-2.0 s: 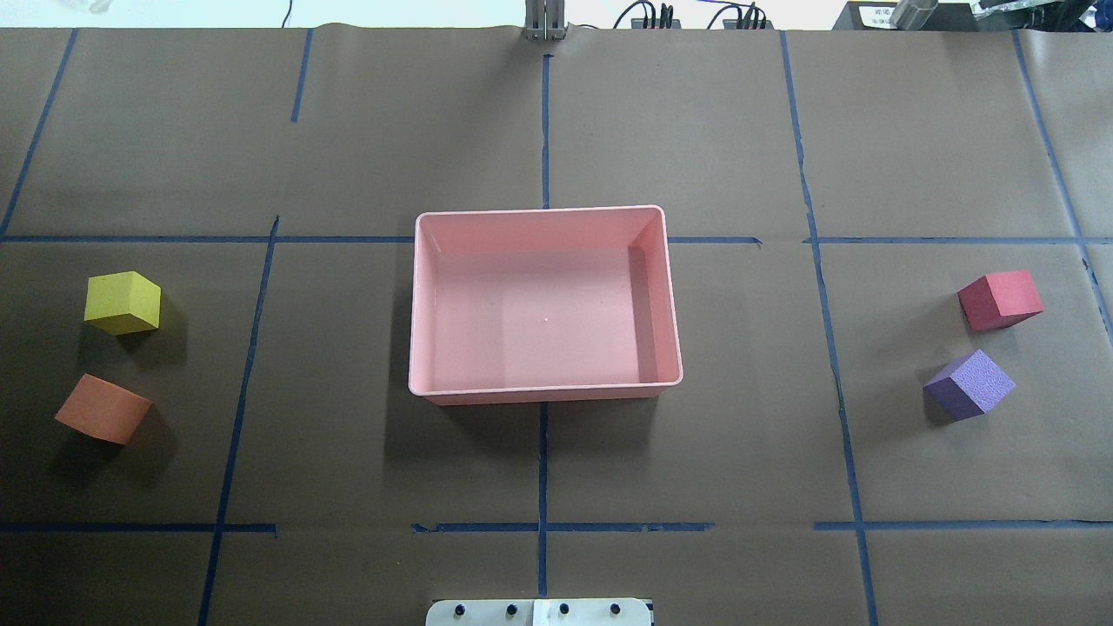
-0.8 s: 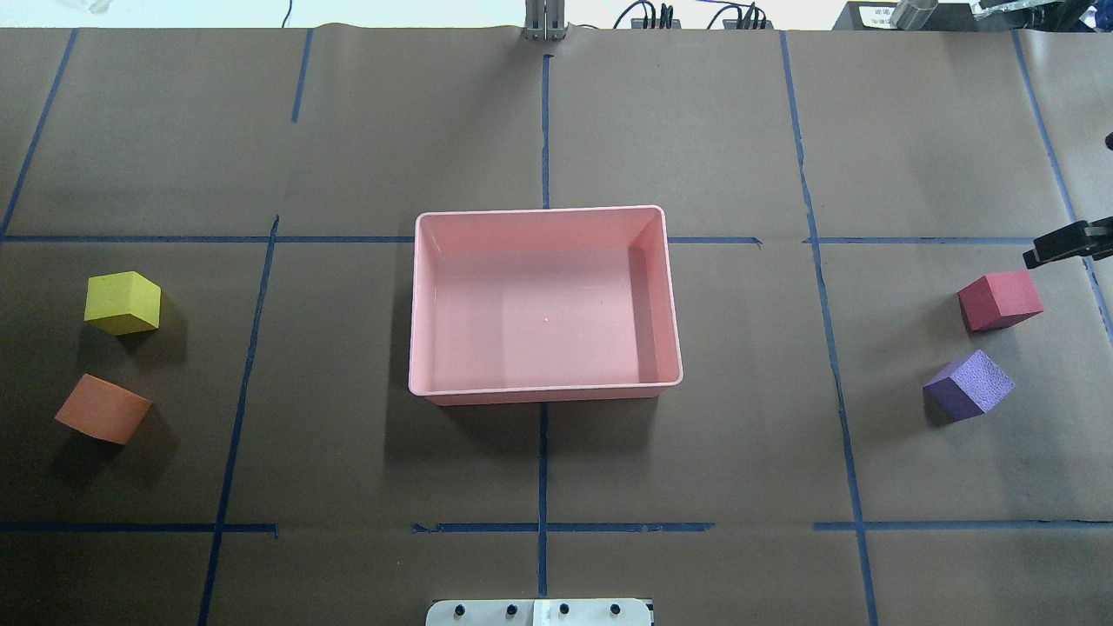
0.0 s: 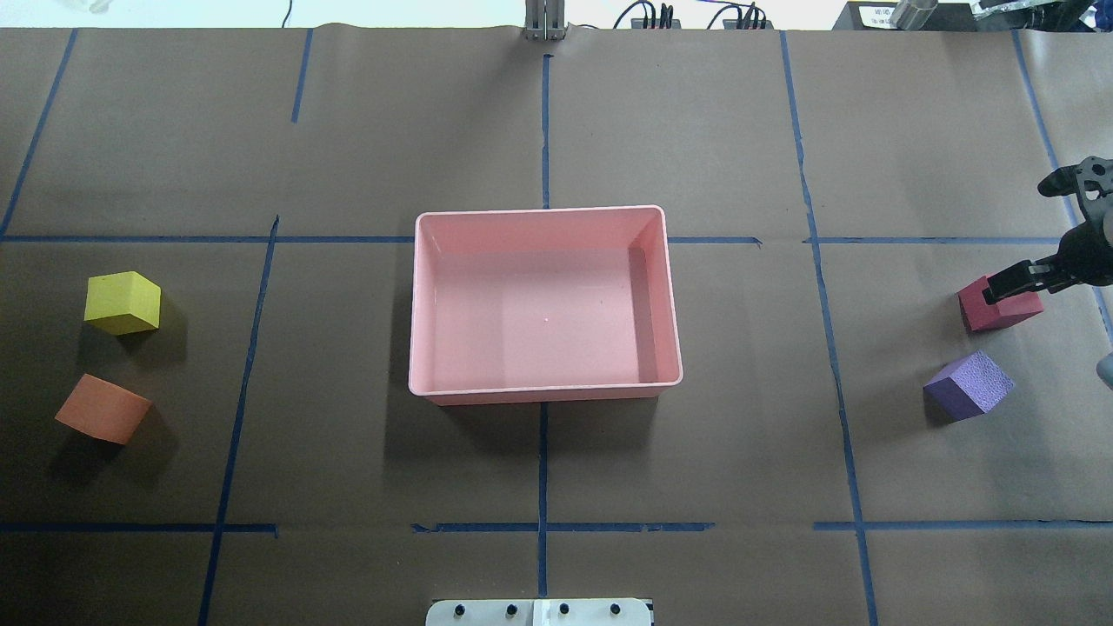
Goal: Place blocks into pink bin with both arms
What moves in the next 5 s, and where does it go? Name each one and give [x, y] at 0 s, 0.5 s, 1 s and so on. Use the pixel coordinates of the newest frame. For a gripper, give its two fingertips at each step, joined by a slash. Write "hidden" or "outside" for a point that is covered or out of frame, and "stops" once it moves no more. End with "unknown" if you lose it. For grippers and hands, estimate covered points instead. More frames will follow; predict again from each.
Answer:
red block: [1000, 299] [1000, 301] [977, 289] [852, 238] [659, 238] [577, 322] [550, 349] stops
robot's left gripper: outside outside outside outside outside outside outside outside/[8, 249] [40, 278]/[104, 267] [89, 303]/[151, 293] [116, 312]/[157, 306]
robot's right gripper: [986, 298]/[1044, 288] [971, 312]/[1028, 300] [949, 290]/[988, 283] [818, 223]/[858, 227] [627, 231]/[673, 243] [515, 305]/[571, 319] [516, 310]/[591, 321] [636, 229]/[712, 229] [790, 175]/[862, 162] [828, 178]/[898, 162] [836, 184]/[906, 169]

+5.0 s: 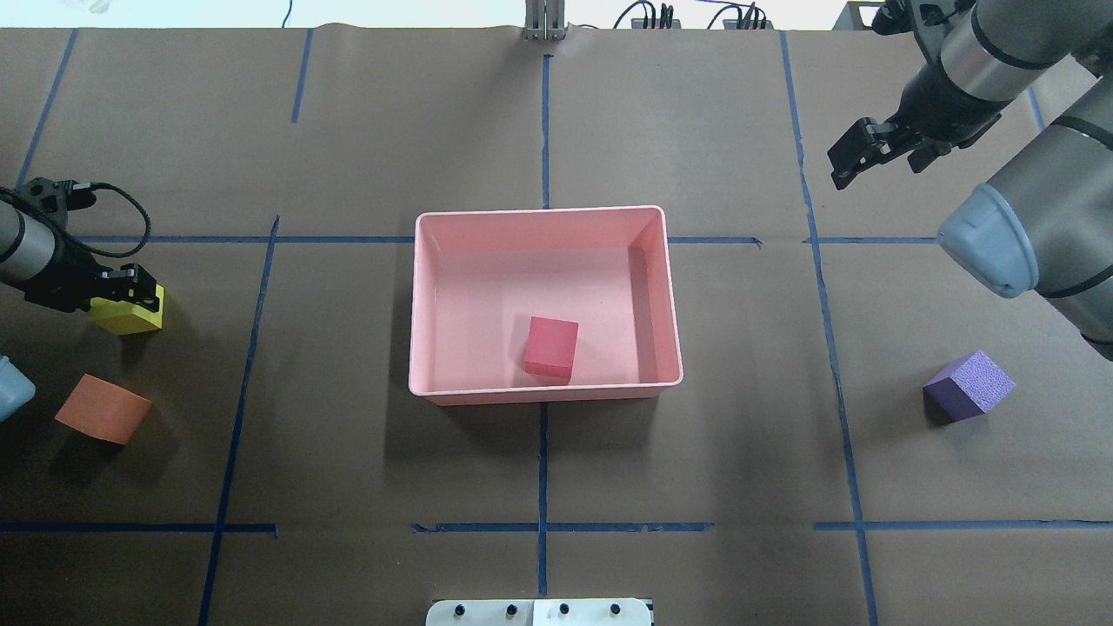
yellow block: [127, 304] [148, 283] [264, 227] [377, 241] [466, 299] [465, 296] stops
purple block: [969, 384] [969, 384] [969, 384] [969, 384] [969, 384] [966, 384] [964, 384] [907, 360] [822, 322] [738, 285] [624, 271]
robot's left gripper: [116, 312]/[157, 306] [151, 280]/[189, 276] [261, 215]/[300, 205] [406, 241]/[449, 232] [434, 280]/[502, 273] [435, 283]/[507, 276] [435, 284]/[507, 277] [427, 287]/[499, 281] [375, 293]/[446, 299] [259, 271]/[327, 292] [136, 279]/[197, 308]
robot's right gripper: [836, 184]/[906, 169] [859, 202]/[927, 184] [930, 248]/[992, 228] [982, 290]/[1040, 269] [973, 318]/[1029, 294] [961, 381]/[1009, 350] [949, 413]/[992, 382] [938, 408]/[968, 385] [865, 367]/[900, 353] [729, 303]/[772, 302] [596, 281]/[644, 288]

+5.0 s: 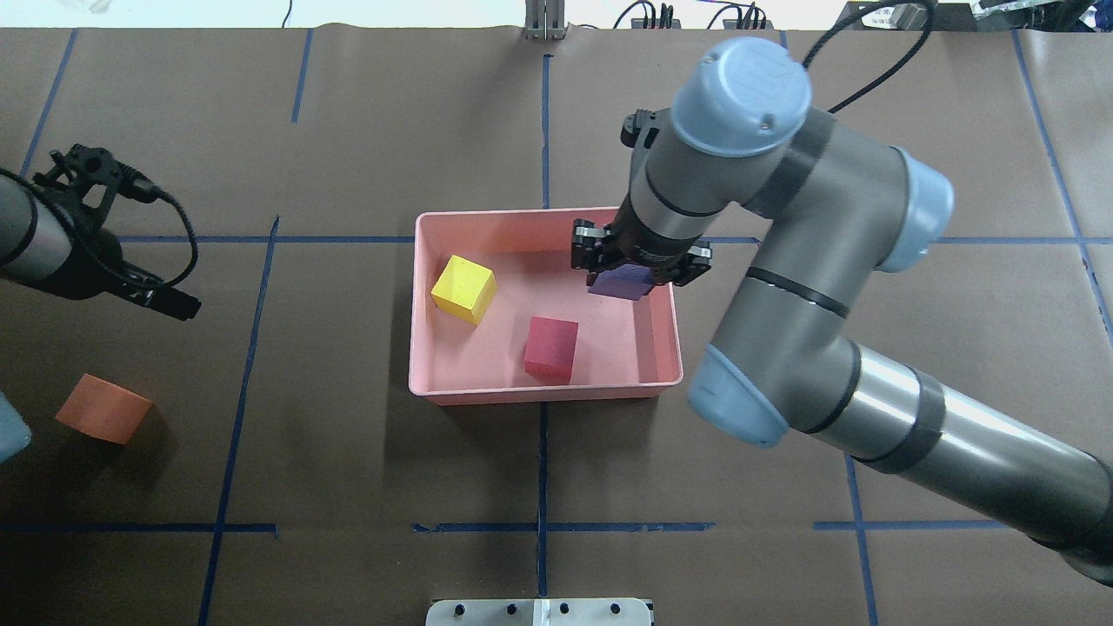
purple block: [624, 271] [591, 276] [558, 280] stops
orange block: [104, 409] [104, 409] [104, 409] [107, 413] [112, 416] [120, 414] [169, 367] [313, 292] [437, 313] [487, 341] [480, 329]
robot's left gripper: [136, 279]/[197, 308] [66, 324]/[124, 352] [48, 346]/[106, 366] [79, 380]/[135, 396] [97, 405]/[150, 421] [112, 407]/[145, 416] [167, 356]/[201, 364] [304, 282]/[347, 286] [428, 298]/[475, 298] [424, 302]/[502, 303] [320, 260]/[396, 276]
robot's right gripper: [596, 281]/[644, 288] [534, 287]/[600, 301] [541, 292]/[612, 307] [554, 296]/[625, 310] [566, 301]/[636, 315] [570, 304]/[640, 316] [607, 299]/[679, 305] [687, 280]/[759, 274] [783, 277]/[853, 262] [851, 285]/[921, 265] [984, 276]/[1049, 249]

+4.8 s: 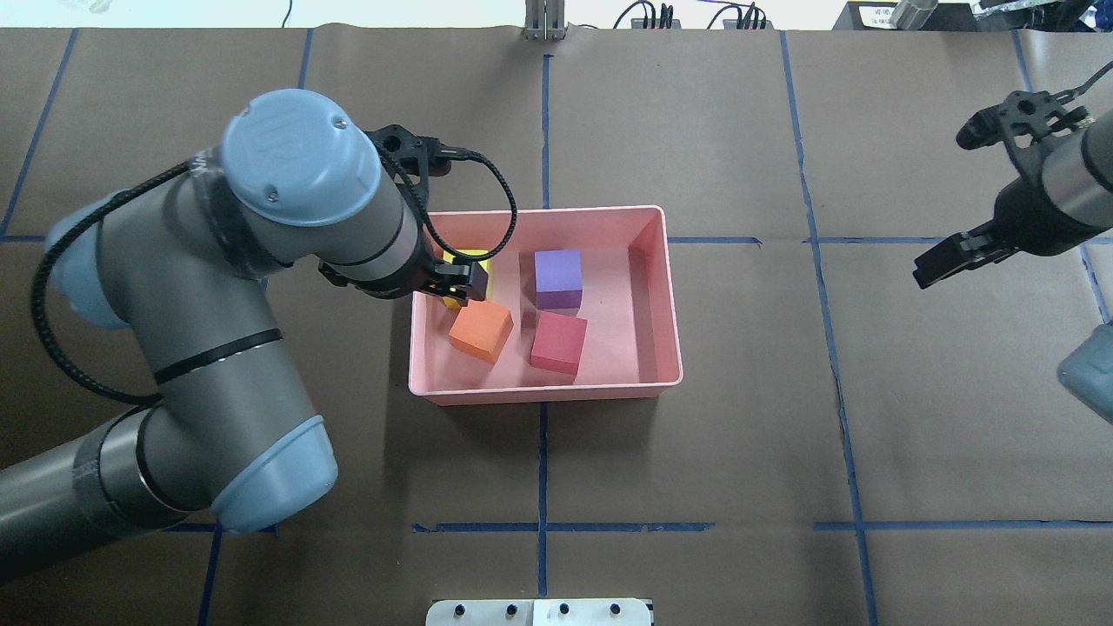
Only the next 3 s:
robot's left gripper: [371, 282]/[448, 293] [177, 202]/[249, 229] outside outside outside outside outside
robot's right gripper: [931, 280]/[999, 255] [1096, 273]/outside outside outside outside stops

